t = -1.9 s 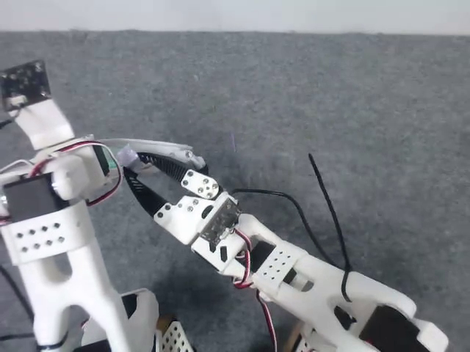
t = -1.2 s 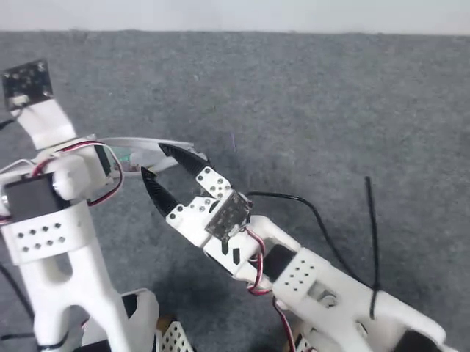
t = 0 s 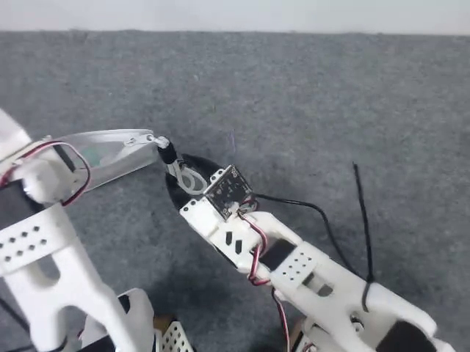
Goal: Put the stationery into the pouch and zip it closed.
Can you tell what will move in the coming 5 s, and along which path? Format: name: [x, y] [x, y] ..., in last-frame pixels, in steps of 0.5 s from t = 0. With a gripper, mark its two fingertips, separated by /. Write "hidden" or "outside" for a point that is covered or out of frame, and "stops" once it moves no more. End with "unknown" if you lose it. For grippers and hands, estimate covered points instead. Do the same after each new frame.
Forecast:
translucent white zipper pouch: [101, 159] [101, 159] [101, 158] [100, 158] [111, 158] [150, 161] [173, 165] [182, 165] [191, 161] [205, 151] [215, 144]
small lilac eraser: [110, 159] [110, 159] [110, 159] [111, 160] hidden hidden hidden hidden hidden [225, 139] [231, 129]
left gripper: [56, 157]/[79, 170] [56, 157]/[79, 170] [56, 157]/[79, 170] [58, 157]/[80, 167] [83, 149]/[104, 154] [148, 147]/[164, 151] [194, 163]/[202, 166] [195, 160]/[201, 162] [180, 161]/[188, 163] [138, 167]/[179, 184] [140, 189]/[195, 215]
right gripper: [166, 172]/[181, 154] [156, 161]/[170, 142] [159, 147]/[167, 141] [162, 166]/[169, 159] [161, 202]/[167, 194] [160, 226]/[166, 218] [164, 226]/[170, 217] [175, 213]/[180, 205] [185, 198]/[191, 190] [202, 175]/[211, 168] [219, 160]/[229, 154]

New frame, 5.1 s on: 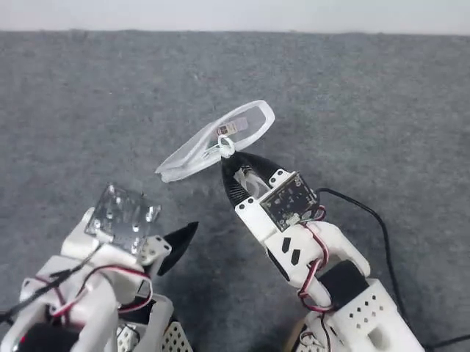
translucent white zipper pouch: [216, 142] [218, 145] [220, 143] [221, 138] [222, 132] [222, 129] [232, 126] [231, 126] [223, 128] [220, 123] [219, 121]
small lilac eraser: [232, 128] [234, 131] [234, 131] [234, 126] [232, 121] [229, 119] hidden hidden hidden hidden [234, 101]
left gripper: [142, 194]/[198, 221] [162, 175]/[209, 204] [174, 163]/[204, 180] [185, 159]/[200, 166] [192, 163]/[198, 166] [190, 160]/[196, 164] [186, 169]/[196, 176] [183, 171]/[215, 186] [184, 164]/[230, 182] [187, 153]/[226, 165] [183, 144]/[221, 153]
right gripper: [222, 158]/[233, 152] [225, 164]/[236, 158] [226, 164]/[237, 158] [230, 159]/[241, 153] [243, 146]/[254, 139] [258, 126]/[270, 118] [270, 110]/[282, 104] [259, 113]/[271, 107] [236, 124]/[249, 116] [228, 133]/[240, 127] [223, 139]/[235, 133]

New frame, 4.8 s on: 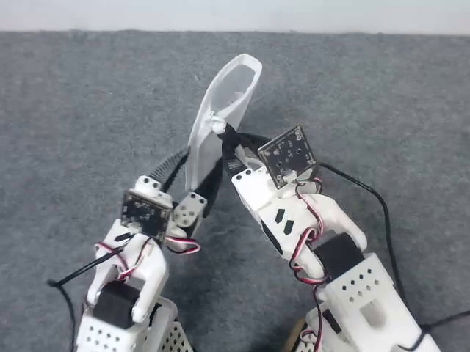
translucent white zipper pouch: [218, 121] [221, 120] [225, 119] [229, 117] [228, 115] [223, 117] [219, 126] [213, 136] [211, 134] [206, 132] [206, 132]
small lilac eraser: [233, 101] [235, 102] [237, 104] [239, 107] [240, 109] hidden hidden hidden hidden hidden hidden
left gripper: [189, 147]/[223, 155] [175, 140]/[218, 152] [171, 134]/[218, 148] [184, 130]/[225, 147] [196, 125]/[224, 141] [200, 131]/[213, 137] [197, 142]/[205, 147] [190, 153]/[198, 158] [192, 153]/[201, 159] [187, 154]/[195, 161] [187, 154]/[195, 161]
right gripper: [222, 139]/[235, 133] [224, 140]/[236, 134] [227, 144]/[239, 137] [230, 147]/[242, 140] [230, 147]/[242, 140] [230, 147]/[242, 140] [236, 144]/[248, 136] [247, 137]/[258, 129] [256, 129]/[268, 121] [287, 111]/[295, 111] [275, 134]/[293, 127]

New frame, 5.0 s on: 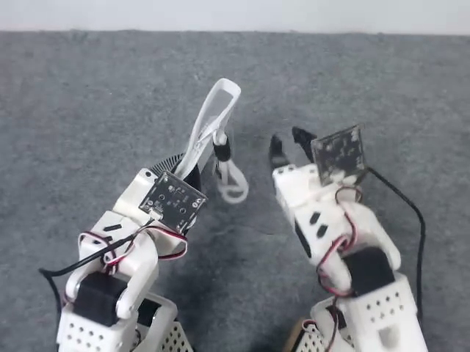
translucent white zipper pouch: [206, 132] [206, 132] [206, 132] [206, 132] [206, 130] [205, 127] [204, 124] [208, 130] [213, 139] [212, 150] [210, 155]
left gripper: [187, 154]/[195, 161] [187, 154]/[195, 161] [187, 154]/[195, 161] [187, 154]/[195, 161] [187, 153]/[196, 159] [187, 152]/[196, 158] [187, 151]/[196, 156] [184, 154]/[201, 162] [181, 158]/[206, 170] [177, 161]/[214, 176] [184, 168]/[231, 191]
right gripper: [275, 134]/[293, 127] [242, 144]/[261, 131] [209, 153]/[230, 136] [208, 144]/[226, 128] [212, 130]/[228, 115] [217, 115]/[232, 101] [222, 99]/[236, 86] [230, 95]/[243, 83] [239, 94]/[251, 83] [233, 104]/[246, 94] [226, 112]/[239, 102]

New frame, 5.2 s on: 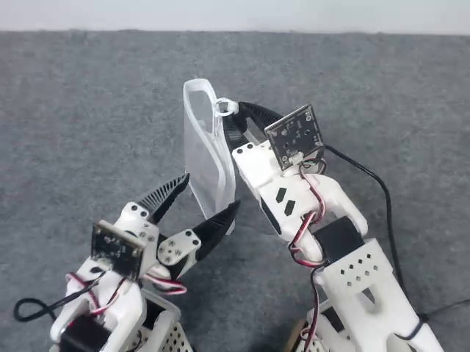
translucent white zipper pouch: [209, 155] [198, 154] [190, 152] [188, 145] [187, 139] [184, 141] [181, 143] [190, 140] [211, 150] [236, 171] [241, 183]
small lilac eraser: hidden hidden hidden hidden hidden hidden hidden hidden hidden [238, 150] [244, 160]
left gripper: [189, 173]/[240, 200] [177, 162]/[219, 180] [169, 155]/[203, 165] [169, 154]/[193, 159] [168, 153]/[182, 153] [164, 151]/[177, 151] [161, 150]/[173, 150] [162, 152]/[178, 154] [163, 157]/[192, 164] [202, 188]/[232, 209] [237, 199]/[269, 235]
right gripper: [225, 112]/[238, 102] [220, 117]/[233, 107] [217, 119]/[230, 108] [215, 116]/[229, 105] [214, 114]/[228, 101] [203, 96]/[216, 84] [193, 79]/[205, 67] [220, 87]/[231, 75] [264, 112]/[275, 101] [275, 163]/[286, 154] [271, 191]/[283, 179]

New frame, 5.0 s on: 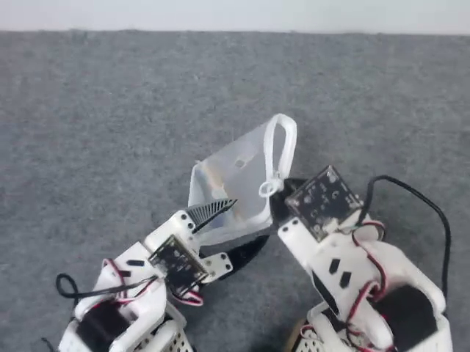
translucent white zipper pouch: [241, 183] [237, 190] [234, 196] [236, 193] stops
small lilac eraser: [244, 160] [246, 171] [248, 181] [252, 178] stops
left gripper: [237, 199]/[269, 235] [234, 196]/[261, 228] [230, 192]/[253, 222] [238, 203]/[244, 220] [242, 207]/[245, 222] [240, 206]/[244, 222] stops
right gripper: [271, 191]/[283, 179] [271, 213]/[283, 201] [271, 235]/[283, 223] [293, 222]/[307, 211] [309, 196]/[320, 186] [333, 174]/[342, 171] [328, 201]/[346, 192] [307, 228]/[330, 212] [285, 231]/[304, 214] [280, 222]/[292, 211] [275, 212]/[281, 208]

